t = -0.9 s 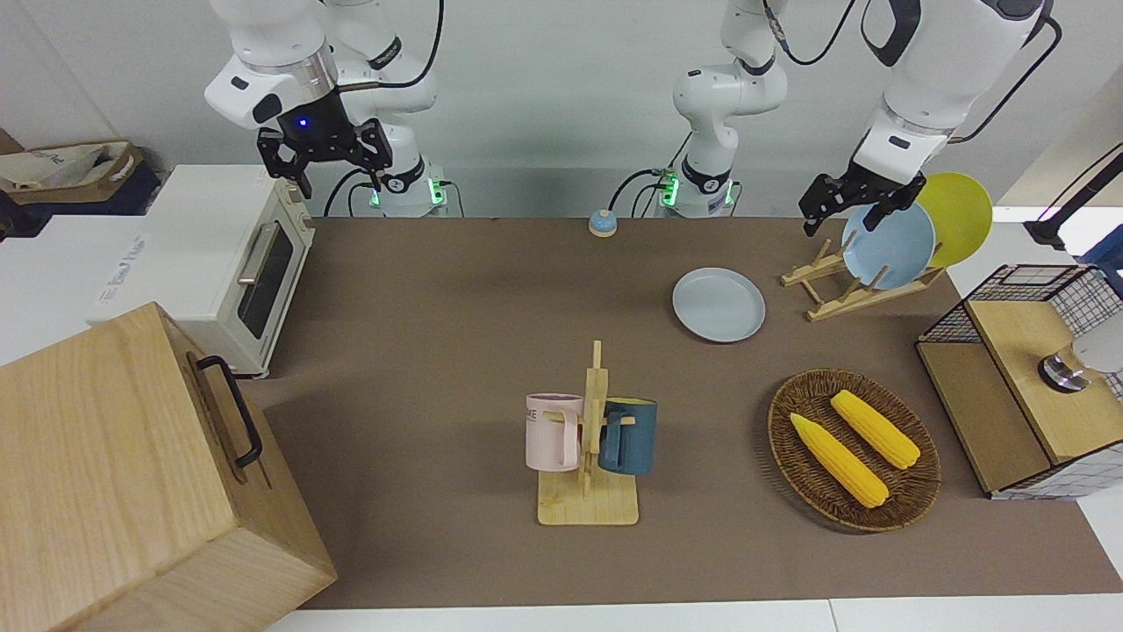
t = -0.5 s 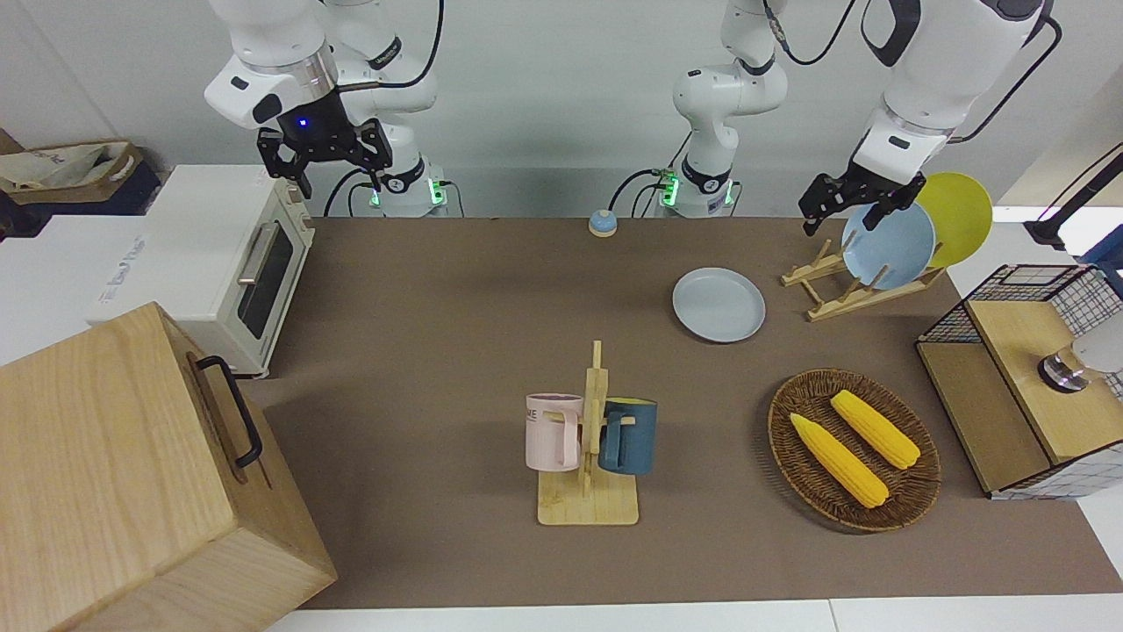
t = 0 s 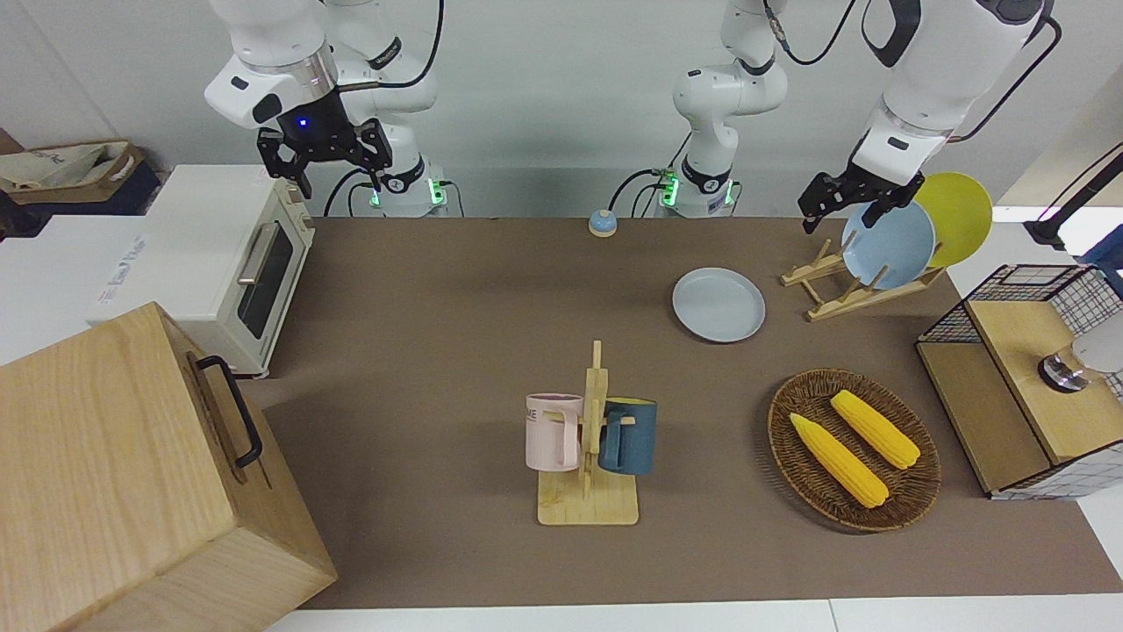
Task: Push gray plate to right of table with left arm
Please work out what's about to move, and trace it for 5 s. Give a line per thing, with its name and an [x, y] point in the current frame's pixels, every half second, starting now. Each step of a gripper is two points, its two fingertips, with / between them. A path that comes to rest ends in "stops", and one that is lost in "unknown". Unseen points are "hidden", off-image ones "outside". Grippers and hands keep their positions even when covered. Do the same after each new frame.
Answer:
robot's left gripper: [808, 229]/[863, 223] [814, 235]/[866, 228] [802, 257]/[850, 249] [778, 274]/[821, 266] [753, 287]/[792, 280] [744, 293]/[780, 285] [743, 298]/[773, 292] [752, 297]/[755, 296] [752, 297]/[754, 296] [752, 297]/[753, 297] [729, 302]/[730, 302]

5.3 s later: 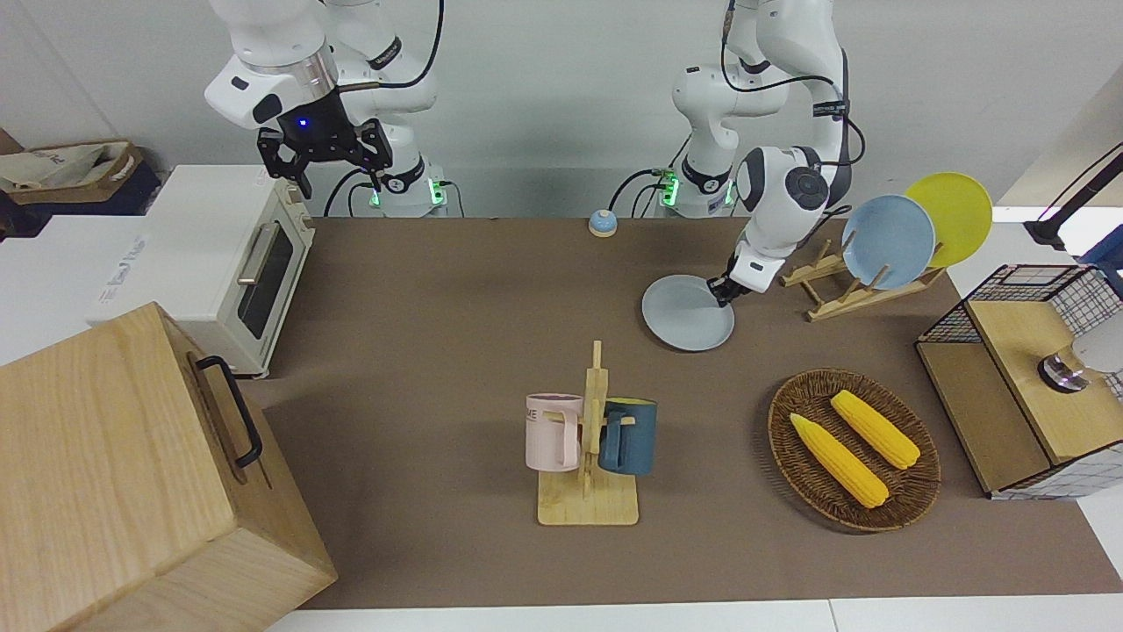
gray plate: [688, 312] [627, 321] [597, 317] [572, 313] [550, 308] [535, 305] stops
robot's left gripper: [709, 304]/[710, 303] [659, 307]/[660, 306] [622, 302]/[624, 302] [585, 294]/[586, 294] [569, 289]/[570, 288] [556, 294]/[577, 285] [548, 287]/[585, 272] [581, 263]/[625, 254] [672, 210]/[722, 205] [750, 170]/[802, 167] [798, 178]/[851, 177]

